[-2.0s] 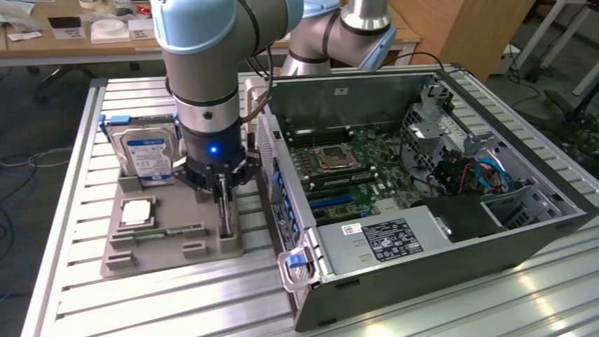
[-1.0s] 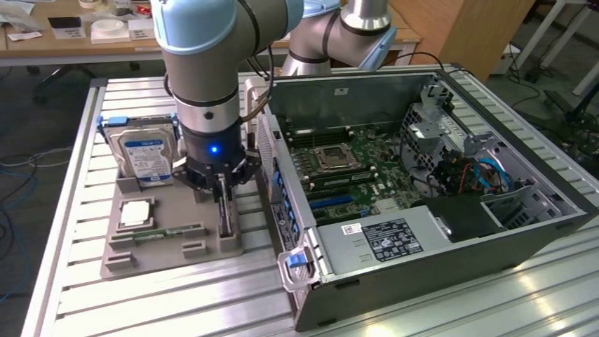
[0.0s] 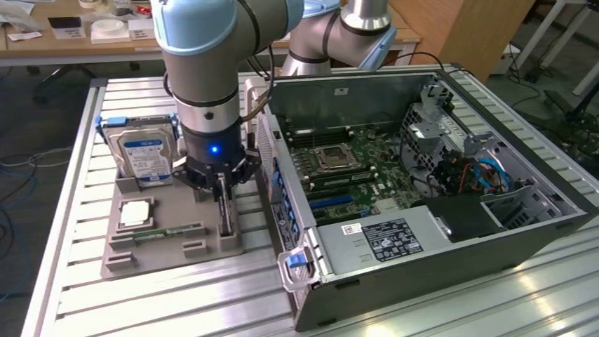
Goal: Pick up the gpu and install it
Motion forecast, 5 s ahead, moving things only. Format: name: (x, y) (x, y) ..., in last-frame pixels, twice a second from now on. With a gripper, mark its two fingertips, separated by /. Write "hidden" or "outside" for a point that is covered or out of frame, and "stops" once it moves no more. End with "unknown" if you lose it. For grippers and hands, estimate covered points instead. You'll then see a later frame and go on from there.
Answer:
graphics card: (224, 195) (223, 193) (223, 190) (222, 186) (221, 182) (221, 178) (220, 174) (220, 169) (220, 165) (219, 161) (219, 158)
gripper: (228, 196)/(217, 198) (228, 194)/(217, 196) (227, 191)/(217, 193) (227, 187)/(216, 189) (226, 183)/(216, 184) (226, 178)/(215, 180) (226, 174)/(214, 175) (225, 169)/(214, 171) (225, 165)/(213, 167) (224, 162)/(213, 163) (224, 158)/(212, 159)

